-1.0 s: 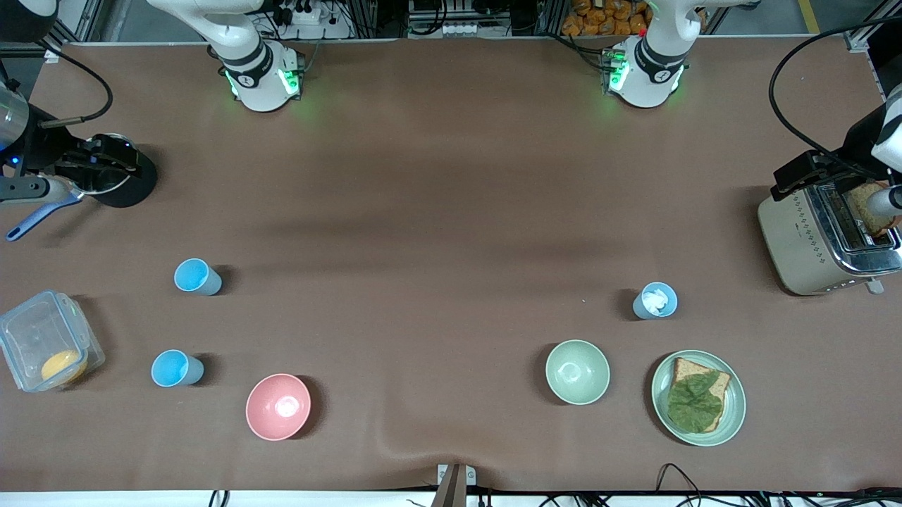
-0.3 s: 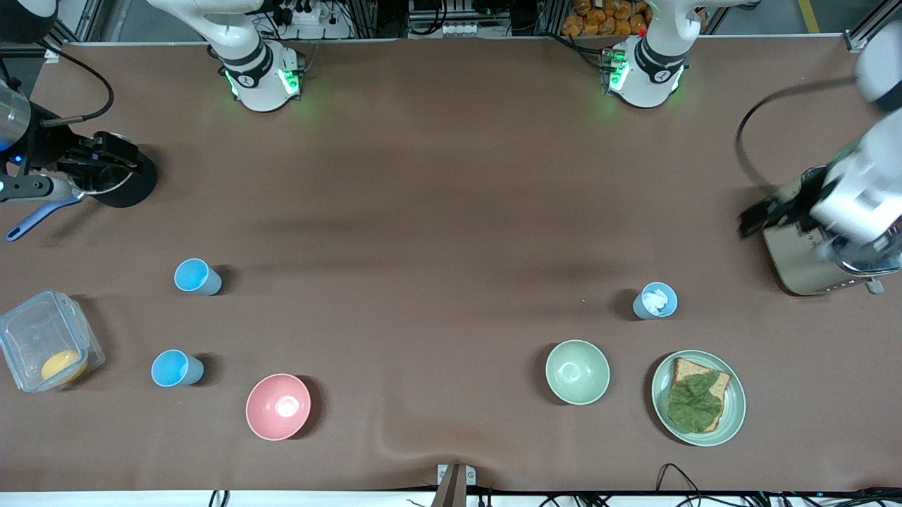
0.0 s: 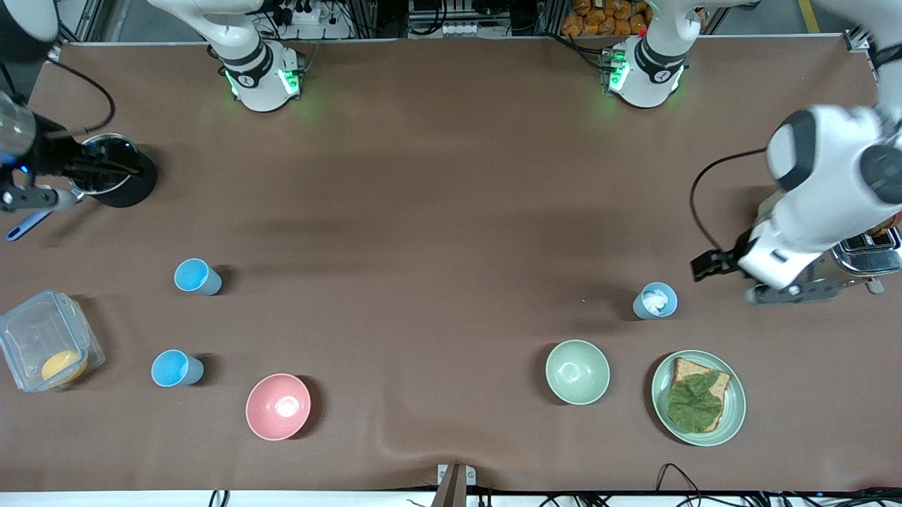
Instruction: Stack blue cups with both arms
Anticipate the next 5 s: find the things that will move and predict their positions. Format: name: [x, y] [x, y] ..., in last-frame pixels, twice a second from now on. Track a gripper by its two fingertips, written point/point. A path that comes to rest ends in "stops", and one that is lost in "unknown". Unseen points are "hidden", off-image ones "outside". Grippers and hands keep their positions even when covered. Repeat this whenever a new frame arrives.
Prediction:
blue cup: [197, 277] [197, 277] [197, 277] [199, 277] [198, 279] [232, 273] [314, 253] [395, 233] [431, 224] stops
pale blue cup with white inside: [654, 301] [654, 301] [653, 301] [570, 282] [468, 248] [432, 231] stops
robot's left gripper: [696, 278]/[741, 275] [663, 303]/[698, 300] [659, 300]/[669, 299] [592, 293]/[594, 293] [459, 234]/[460, 234] [439, 235]/[447, 233] [448, 228]/[489, 220] [652, 229]/[706, 217] [717, 218]/[773, 208] [726, 210]/[782, 199] [720, 205]/[776, 195]
robot's right gripper: [90, 177]/[142, 174] [141, 254]/[182, 254] [143, 286]/[179, 286] [169, 280]/[202, 280] [184, 280]/[196, 279] [194, 276]/[196, 275] [294, 252]/[295, 252] [394, 223]/[396, 223] [427, 215]/[433, 217] [348, 229]/[382, 238] [212, 250]/[252, 252]

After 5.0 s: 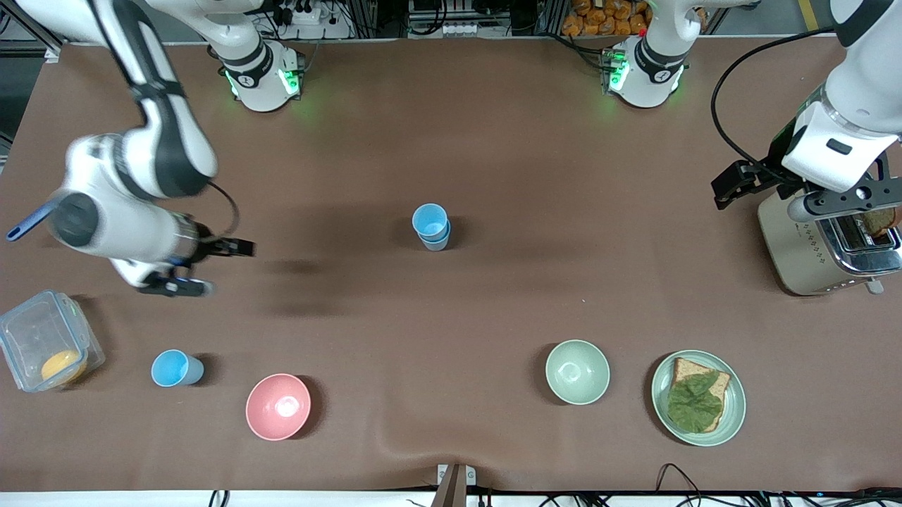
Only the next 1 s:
robot's right gripper: [212, 250]/[252, 252] [123, 213]/[172, 205] [79, 189]/[135, 179]

